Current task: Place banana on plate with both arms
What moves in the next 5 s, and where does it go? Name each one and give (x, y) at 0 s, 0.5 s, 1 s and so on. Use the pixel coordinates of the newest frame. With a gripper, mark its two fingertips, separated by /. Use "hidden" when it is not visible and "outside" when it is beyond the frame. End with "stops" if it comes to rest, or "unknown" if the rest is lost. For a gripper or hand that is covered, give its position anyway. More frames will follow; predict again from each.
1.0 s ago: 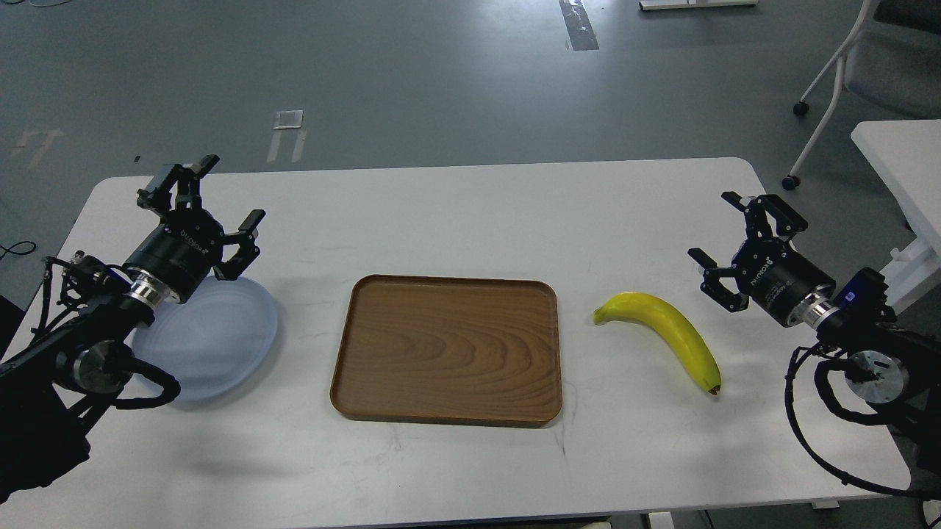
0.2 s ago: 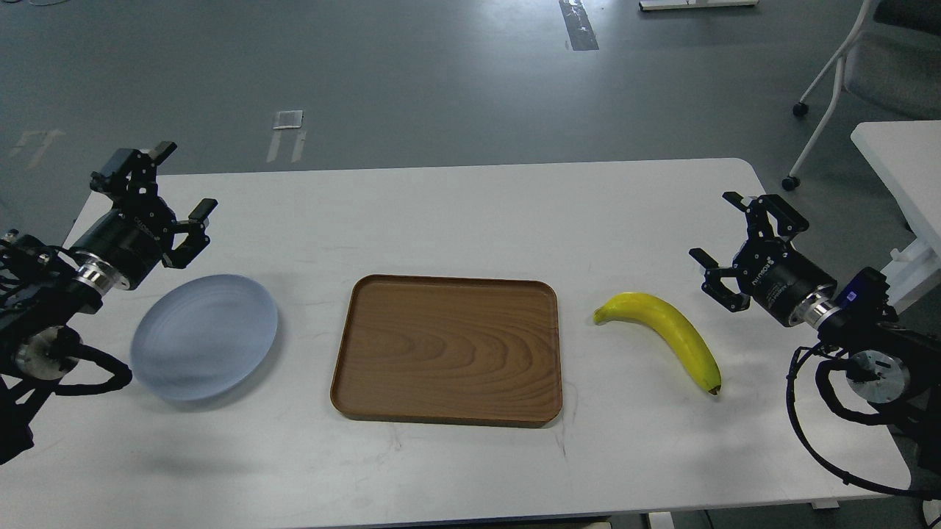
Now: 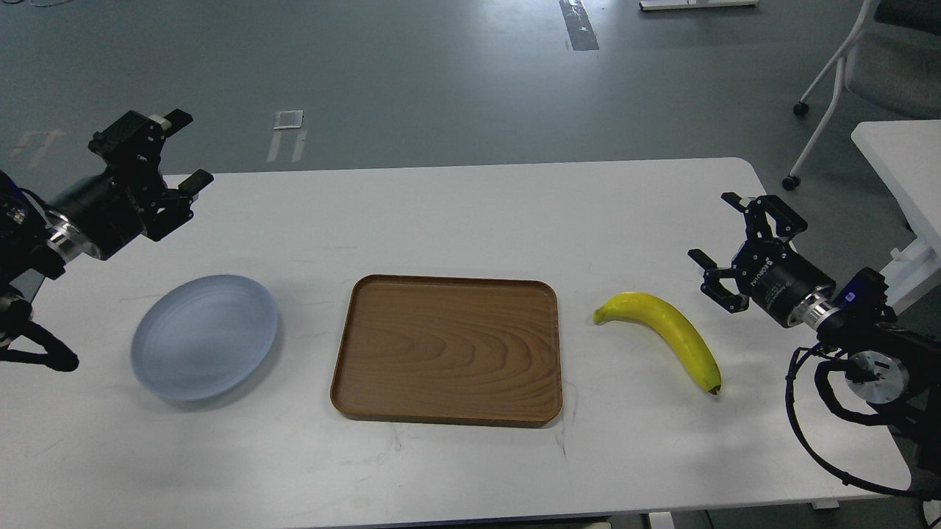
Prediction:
light blue plate: (204, 336) (204, 336) (204, 336) (204, 336) (212, 334) (281, 274) (431, 311) (461, 333) (473, 341) stops
robot's left gripper: (180, 104)/(205, 160) (238, 242)/(194, 241) (173, 306)/(121, 299) (155, 326)/(147, 326) (157, 317)/(157, 317) (222, 237)/(222, 237) (395, 252)/(395, 252) (424, 282)/(424, 282) (453, 293)/(437, 284) (464, 263)/(424, 252) (321, 92)/(346, 150)

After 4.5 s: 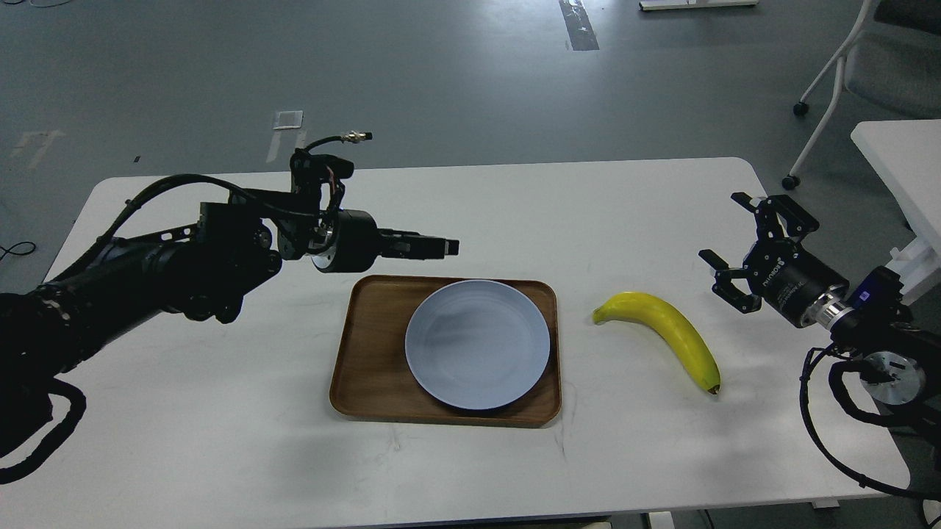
yellow banana: (668, 332) (668, 332) (668, 332) (668, 332) (668, 332) (668, 332) (669, 321) (643, 269) (537, 299) (493, 325) (479, 336)
robot's left gripper: (465, 242)/(425, 239) (302, 98)/(331, 155) (220, 150)/(261, 201) (228, 149)/(268, 200) (233, 148)/(273, 199) (229, 147)/(269, 198) (226, 145)/(267, 196) (223, 141)/(264, 193) (216, 137)/(258, 189) stops
robot's right gripper: (737, 191)/(704, 244) (740, 190)/(707, 243) (700, 184)/(699, 234) (672, 251)/(716, 251) (671, 311)/(715, 291) (658, 331)/(688, 313) (673, 326)/(680, 322) (648, 256)/(655, 253) (531, 300)/(539, 297) (489, 326)/(500, 320) (473, 327)/(510, 311)

